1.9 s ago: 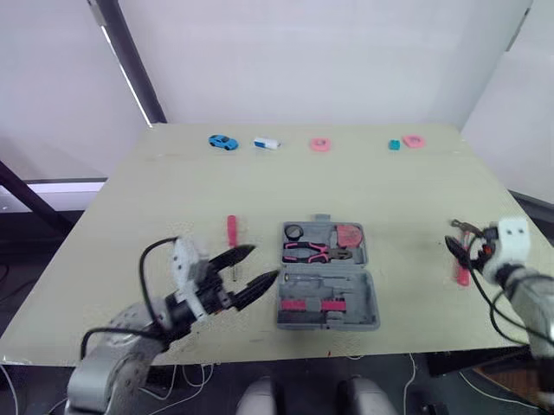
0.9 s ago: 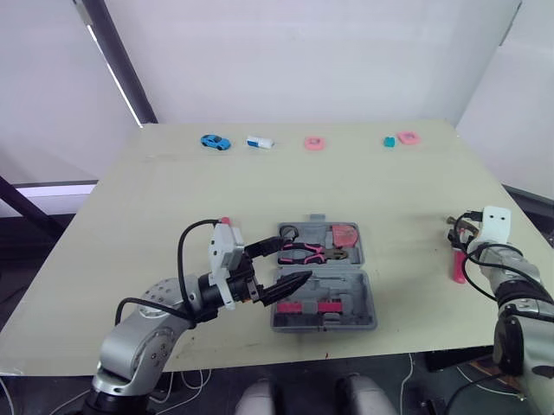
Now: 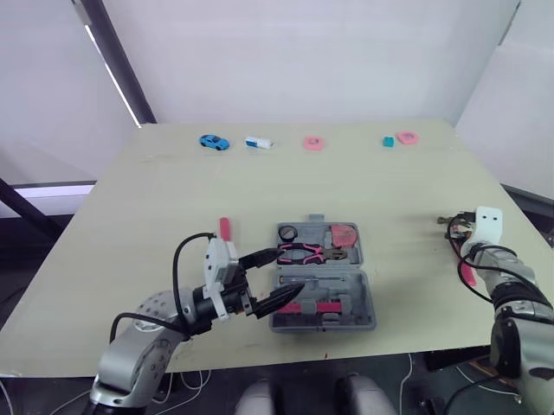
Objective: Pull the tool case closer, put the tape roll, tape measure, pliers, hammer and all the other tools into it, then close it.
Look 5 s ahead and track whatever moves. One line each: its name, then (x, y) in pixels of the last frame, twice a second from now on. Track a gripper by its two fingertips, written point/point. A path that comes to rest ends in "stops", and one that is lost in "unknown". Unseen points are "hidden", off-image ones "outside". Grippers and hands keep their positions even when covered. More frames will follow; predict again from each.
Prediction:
pink-handled hammer: (461, 249) (431, 287) (419, 303) (419, 303) (419, 303) (418, 302) (415, 301) (442, 299) (424, 282) (412, 277) (404, 273)
left gripper: (286, 251)/(305, 284) (272, 272)/(285, 314) (272, 277)/(280, 323) (281, 261)/(292, 306) (283, 259)/(294, 305) (283, 261)/(295, 306) (281, 267)/(293, 311) (281, 264)/(294, 309) (277, 264)/(289, 309) (269, 266)/(277, 314) (261, 261)/(269, 309)
right gripper: (453, 234)/(461, 233) (422, 270)/(431, 269) (396, 283)/(426, 275) (399, 288)/(421, 274) (415, 290)/(405, 256) (421, 285)/(402, 280) (418, 284)/(413, 282) (449, 297)/(445, 292) (431, 295)/(430, 288) (409, 288)/(413, 282) (398, 290)/(406, 285)

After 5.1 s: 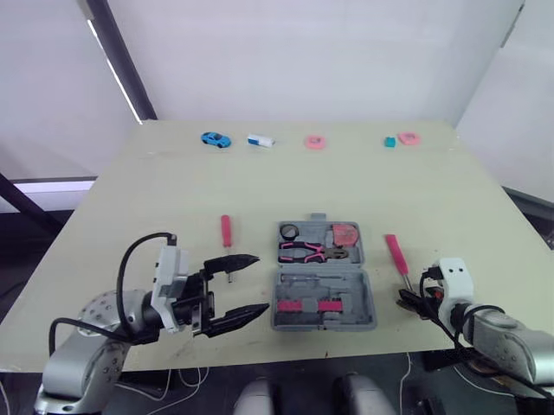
pink-handled hammer: (404, 273) (403, 273) (401, 271) (404, 250) (362, 267) (347, 280) (330, 283) (322, 285) (320, 289) stops
left gripper: (260, 258)/(269, 305) (266, 256)/(272, 305) (266, 253)/(272, 302) (248, 241)/(260, 281) (219, 270)/(224, 311) (216, 273)/(219, 317) (215, 271)/(217, 316) (215, 270)/(217, 315) (216, 271)/(219, 315) (218, 272)/(222, 315) (220, 270)/(224, 313)
right gripper: (399, 294)/(407, 289) (400, 290)/(415, 285) (404, 288)/(412, 283) (411, 265)/(415, 259) (378, 273)/(379, 265) (363, 284)/(364, 276) (350, 285)/(349, 277) (342, 287)/(341, 279) (334, 292)/(334, 285) (327, 296)/(327, 290) (322, 295)/(322, 290)

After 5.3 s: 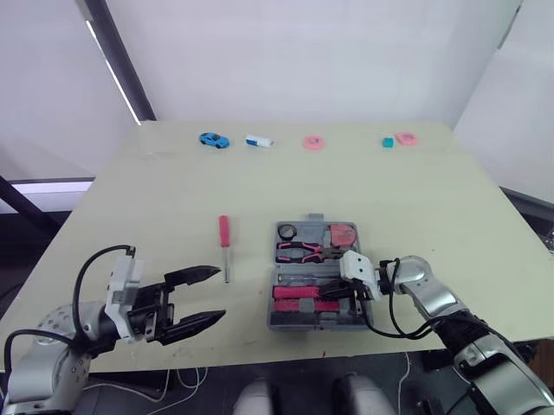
pink-handled screwdriver: (229, 246) (229, 246) (229, 246) (229, 246) (229, 246) (238, 242) (245, 241) (238, 254) (231, 286) (228, 306) (229, 306)
left gripper: (221, 269)/(226, 311) (202, 278)/(220, 304) (189, 279)/(217, 294) (195, 252)/(229, 259) (189, 244)/(225, 241) (212, 238)/(242, 236) (232, 236)/(253, 235) (236, 251)/(243, 250) (230, 282)/(237, 281) (216, 301)/(233, 301) (205, 280)/(216, 299)
right gripper: (319, 295)/(319, 290) (354, 283)/(358, 274) (403, 297)/(415, 278) (406, 304)/(422, 271) (366, 287)/(377, 246) (358, 282)/(370, 241) (353, 278)/(365, 238) (355, 281)/(367, 241) (362, 297)/(370, 251) (368, 305)/(372, 256) (368, 299)/(372, 251)

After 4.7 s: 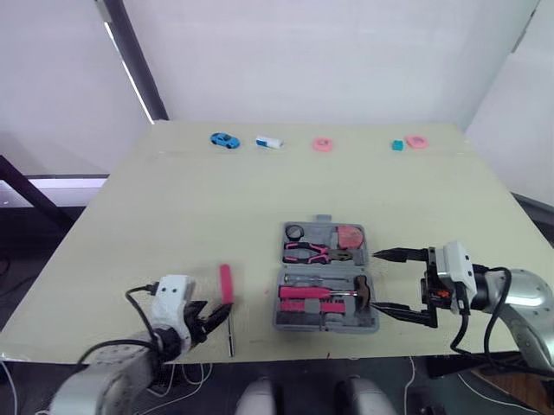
pink-handled screwdriver: (229, 306) (229, 306) (229, 306) (232, 301) (201, 303) (212, 281) (221, 282) (231, 284) (236, 284) (243, 289) (286, 293)
left gripper: (207, 302)/(233, 303) (203, 265)/(205, 297) (241, 272)/(214, 305) (234, 295)/(226, 303) (204, 300)/(203, 310) (220, 276)/(218, 280) (221, 282)/(231, 283) (223, 288)/(245, 286) (225, 290)/(251, 287) (239, 288)/(246, 289) (286, 292)/(286, 301)
right gripper: (370, 303)/(372, 255) (366, 297)/(372, 248) (371, 296)/(380, 249) (372, 293)/(383, 247) (373, 294)/(383, 248) (370, 295)/(377, 248) (372, 297)/(378, 249) (375, 299)/(378, 250) (377, 300)/(379, 251) (379, 304)/(378, 253) (405, 314)/(403, 264)

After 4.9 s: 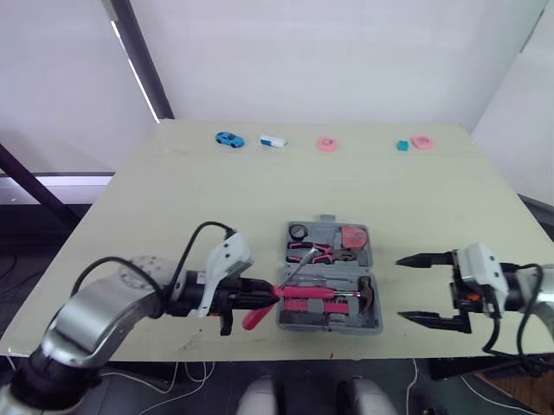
pink-handled screwdriver: (278, 291) (320, 300) (287, 290) (253, 281) (235, 273) (236, 273) (234, 273) (276, 263) (313, 308) (320, 312) (328, 316)
left gripper: (278, 290)/(279, 299) (317, 301)/(313, 309) (286, 290)/(284, 297) (256, 279)/(255, 285) (236, 269)/(240, 273) (230, 272)/(252, 273) (229, 274)/(238, 277) (276, 260)/(279, 271) (307, 306)/(306, 316) (316, 311)/(315, 319) (325, 315)/(324, 323)
right gripper: (397, 313)/(395, 263) (436, 316)/(437, 267) (416, 316)/(417, 265) (397, 315)/(397, 264) (384, 310)/(386, 259) (387, 308)/(385, 257) (391, 306)/(387, 256) (395, 306)/(393, 258) (437, 321)/(429, 269) (439, 321)/(433, 270) (441, 322)/(437, 270)

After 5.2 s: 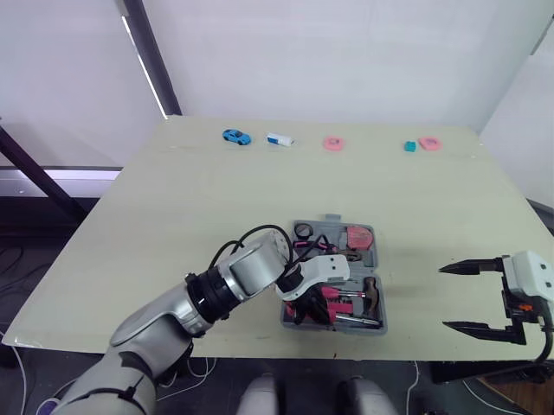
pink-handled screwdriver: (332, 318) (332, 319) (332, 319) (333, 321) (332, 325) (331, 329) stops
left gripper: (329, 317)/(327, 324) (329, 309)/(327, 314) (329, 305)/(328, 310) (332, 309)/(330, 314) (334, 313)/(332, 319) (310, 314)/(313, 321) (257, 304)/(272, 315) (204, 295)/(230, 310) (214, 290)/(234, 302) (239, 285)/(249, 294) (263, 281)/(264, 285)
right gripper: (442, 322)/(439, 271) (439, 319)/(437, 267) (436, 317)/(435, 266) (432, 317)/(431, 266) (429, 317)/(427, 266) (431, 317)/(431, 270) (435, 321)/(441, 280) (439, 324)/(450, 290) (427, 312)/(436, 287) (410, 296)/(416, 280) (394, 280)/(395, 274)

